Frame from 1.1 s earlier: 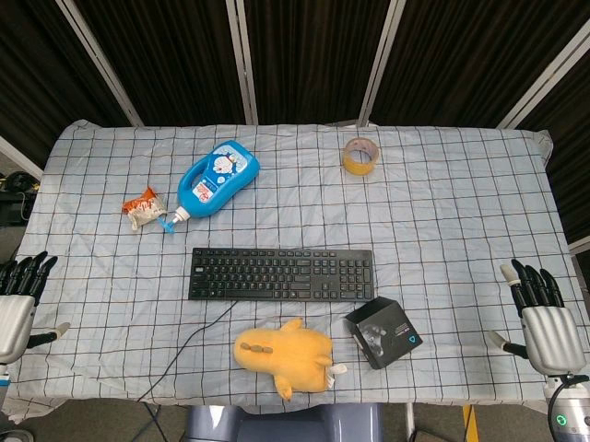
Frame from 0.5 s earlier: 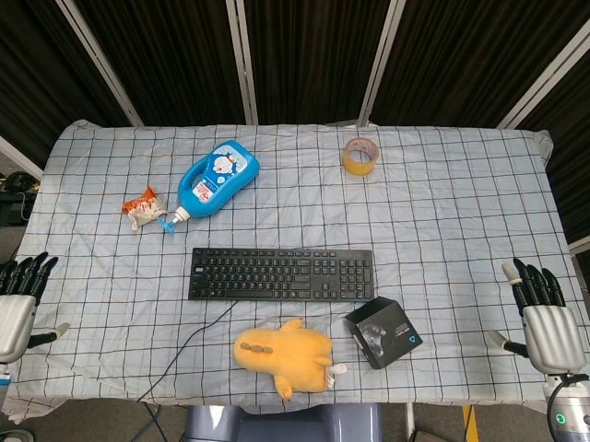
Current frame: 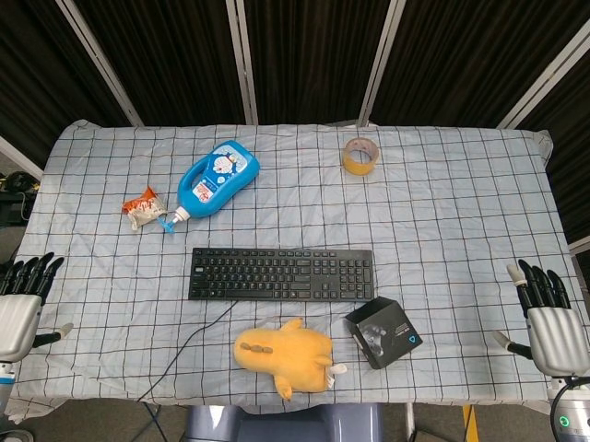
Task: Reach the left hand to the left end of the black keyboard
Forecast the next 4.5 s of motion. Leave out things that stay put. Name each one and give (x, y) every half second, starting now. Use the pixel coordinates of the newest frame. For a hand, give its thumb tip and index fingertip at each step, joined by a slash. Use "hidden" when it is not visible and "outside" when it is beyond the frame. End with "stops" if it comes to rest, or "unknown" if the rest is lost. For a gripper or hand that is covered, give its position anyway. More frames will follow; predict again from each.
left robot hand: (71, 325)/(63, 259) (96, 306)/(103, 256) (145, 299)/(166, 266) (180, 303)/(201, 273) (196, 309)/(219, 282) (202, 312)/(224, 285) (205, 314)/(226, 288) (207, 314)/(228, 289) (207, 313)/(227, 285) (195, 288)/(211, 255)

